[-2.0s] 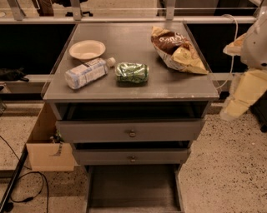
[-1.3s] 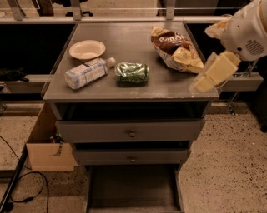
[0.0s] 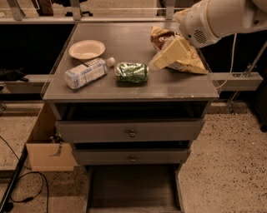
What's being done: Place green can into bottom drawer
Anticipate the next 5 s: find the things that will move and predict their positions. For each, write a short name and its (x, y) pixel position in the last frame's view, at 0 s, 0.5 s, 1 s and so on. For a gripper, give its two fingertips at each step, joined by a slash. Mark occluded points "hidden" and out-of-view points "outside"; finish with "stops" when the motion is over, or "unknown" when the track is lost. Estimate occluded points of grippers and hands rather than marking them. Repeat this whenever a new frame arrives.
robot gripper: (152, 67)/(174, 17) (141, 71)/(161, 24) (130, 74)/(148, 30) (122, 79)/(138, 37) (123, 85)/(136, 43) (119, 86)/(131, 46) (121, 84)/(132, 44) (120, 79)/(128, 51) (121, 74)/(124, 57) stops

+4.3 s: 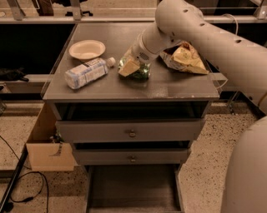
green can: (134, 69) (135, 69) (143, 69) (155, 68) (167, 68) (172, 87) (172, 97) (171, 122) (168, 150) (167, 163) (162, 168)
robot gripper: (121, 74)/(124, 57) (121, 74)/(125, 57) (128, 74)/(133, 56) (139, 73)/(145, 55) (149, 73)/(156, 53) (154, 90)/(162, 71) (154, 99)/(163, 79) (152, 123)/(163, 102) (150, 150)/(163, 128) (149, 162)/(162, 141) (145, 166)/(159, 146)

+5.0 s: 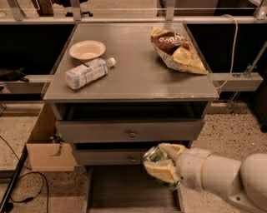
green can: (162, 168) (156, 175) (155, 173) (157, 168) (154, 169) (147, 178) (146, 182) (143, 183) stops
robot gripper: (145, 166)/(159, 146) (140, 173)/(154, 155) (141, 172)/(152, 154) (144, 168)/(154, 150) (141, 169)/(151, 152) (136, 177)/(145, 162) (136, 181)/(145, 168) (133, 182)/(142, 169) (132, 182)/(140, 170) (132, 182)/(140, 171) (134, 182)/(142, 171)

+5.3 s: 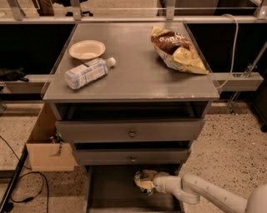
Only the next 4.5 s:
green can: (145, 183) (145, 183) (144, 183) (142, 185) (140, 188) (139, 190) (139, 191) (135, 192) (132, 193) (130, 193)
robot gripper: (136, 182)/(143, 171) (136, 181)/(143, 171) (135, 182)/(142, 172) (134, 184)/(141, 173) (131, 187)/(139, 176) (130, 189)/(137, 178) (130, 190)/(137, 179) (130, 193)/(139, 178) (130, 196)/(142, 176) (130, 198)/(143, 176)

